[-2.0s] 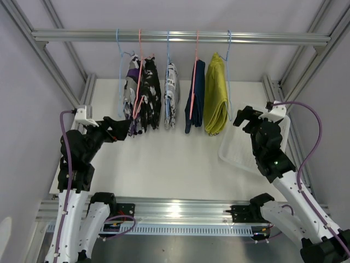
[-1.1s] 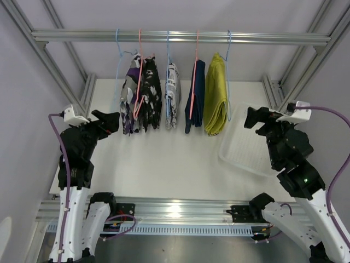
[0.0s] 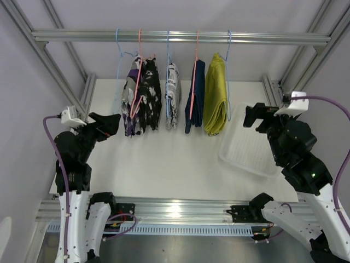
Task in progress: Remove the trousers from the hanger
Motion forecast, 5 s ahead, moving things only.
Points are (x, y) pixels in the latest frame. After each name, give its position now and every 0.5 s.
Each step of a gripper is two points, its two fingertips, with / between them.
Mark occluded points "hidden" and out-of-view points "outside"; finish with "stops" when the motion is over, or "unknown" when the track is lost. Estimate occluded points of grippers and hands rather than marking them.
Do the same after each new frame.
light blue wire hanger: (227, 77) (227, 77) (227, 77) (227, 77) (226, 77) (224, 78) (222, 75) (222, 73) (222, 72) (223, 69) (223, 68)
robot's right gripper: (247, 106)/(272, 108) (245, 66)/(263, 72) (233, 73)/(236, 81) (222, 72)/(222, 79) (221, 72)/(222, 75) (217, 74)/(217, 75) (216, 74)/(216, 74) (216, 71)/(216, 71) (217, 67)/(217, 67) (218, 63)/(218, 63) (218, 62)/(218, 62)

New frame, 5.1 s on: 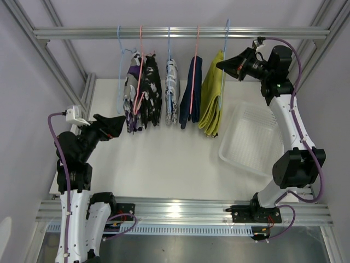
yellow-green trousers: (212, 96) (223, 95) (219, 82) (223, 85) (225, 91) (218, 112) (223, 114) (227, 117) (226, 121) (224, 125) (223, 126)
light blue wire hanger: (223, 68) (230, 74) (228, 65) (230, 70) (233, 83) (229, 105) (231, 110) (236, 112) (235, 113) stops
robot's left gripper: (110, 119)/(124, 116) (110, 119)/(124, 116) (110, 119)/(124, 116) (110, 119)/(124, 116) (109, 122)/(126, 123) (107, 130)/(124, 133) (125, 124)/(142, 129) (148, 138)/(166, 147) (165, 132)/(185, 143) (180, 133)/(197, 147) (194, 136)/(209, 152)
robot's right gripper: (218, 64)/(218, 64) (225, 69)/(225, 69) (223, 62)/(223, 62) (222, 62)/(222, 62) (227, 78)/(227, 78) (223, 100)/(223, 100) (226, 104)/(226, 104) (232, 106)/(232, 106) (232, 108)/(232, 108) (231, 108)/(231, 108) (229, 107)/(229, 107)

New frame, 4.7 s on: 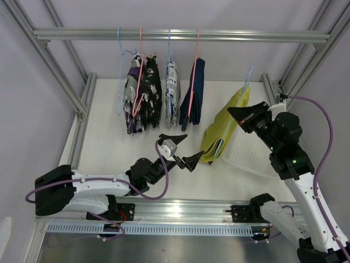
yellow-green trousers: (224, 126) (223, 126) (222, 126) (221, 126) (221, 126) (221, 127) (220, 128) (220, 129) (216, 130) (212, 134) (208, 140)
light blue wire hanger: (234, 114) (232, 114) (230, 114) (229, 115) (228, 115) (227, 117) (224, 119) (220, 122) (221, 124) (224, 128) (226, 137)
robot's left gripper: (188, 135)/(204, 151) (201, 135)/(216, 152) (203, 133)/(219, 148) (201, 129)/(217, 143) (205, 127)/(221, 141) (208, 126)/(222, 137) (213, 129)/(218, 133) (216, 133)/(216, 133) (216, 132)/(216, 132) (213, 130)/(213, 130) (209, 129)/(209, 129)
robot's right gripper: (229, 108)/(229, 108) (226, 106)/(226, 106) (224, 107)/(224, 107) (225, 109)/(225, 109) (224, 110)/(224, 110) (223, 113)/(223, 113) (220, 114)/(220, 114) (214, 116)/(214, 116) (214, 118)/(214, 118) (222, 126)/(222, 126) (223, 135)/(223, 135)

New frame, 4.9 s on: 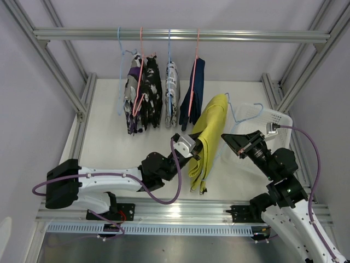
yellow-green trousers: (208, 141) (206, 135) (187, 133) (168, 130) (159, 141) (159, 155) stops
light blue wire hanger: (226, 135) (222, 145) (222, 137) (222, 128) (223, 117) (225, 104) (226, 90) (228, 77) (226, 71) stops
robot's left gripper: (210, 130)/(210, 130) (205, 123)/(205, 123) (192, 106)/(192, 106) (158, 103)/(158, 103) (150, 123)/(150, 123) (153, 138)/(153, 138) stops
robot's right gripper: (222, 134)/(222, 134) (218, 145)/(218, 145) (215, 149)/(215, 149) (217, 142)/(217, 142) (219, 126)/(219, 126) (224, 103)/(224, 103) (225, 87)/(225, 87) (225, 78)/(225, 78) (225, 72)/(225, 72) stops

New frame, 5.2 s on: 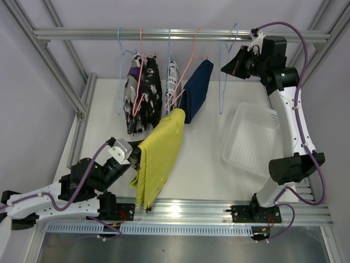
yellow-green trousers: (159, 156) (158, 156) (157, 156) (157, 156) (156, 156) (156, 158) (160, 163) (200, 161) (230, 161) (249, 161) (269, 162)
robot's left gripper: (152, 139)/(152, 139) (152, 139)/(152, 139) (151, 139)/(151, 139) (151, 139)/(151, 139) (151, 139)/(151, 139) (150, 141)/(150, 141) (155, 141)/(155, 141) (201, 139)/(201, 139) (248, 128)/(248, 128) (295, 117)/(295, 117) (290, 134)/(290, 134)
robot's right gripper: (223, 69)/(223, 69) (227, 65)/(227, 65) (227, 66)/(227, 66) (227, 70)/(228, 70) (224, 72)/(231, 75) (230, 85)/(246, 91) (246, 118)/(264, 120) (253, 137)/(273, 140) (266, 140)/(287, 145) (292, 150)/(312, 157) (291, 156)/(310, 163)

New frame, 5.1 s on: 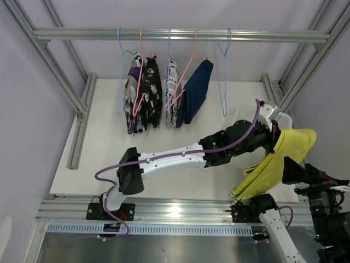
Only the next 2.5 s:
yellow-green trousers: (275, 162) (288, 143) (282, 145) (277, 141) (268, 147) (265, 151)
robot's left gripper: (290, 134)/(290, 134) (297, 114)/(297, 114) (292, 111)/(292, 111) (282, 103)/(282, 103) (255, 94)/(275, 93) (246, 104)/(265, 104)
robot's right gripper: (288, 155)/(307, 162) (281, 153)/(301, 160) (273, 151)/(293, 158) (268, 148)/(288, 154) (262, 148)/(282, 154) (262, 142)/(282, 150)

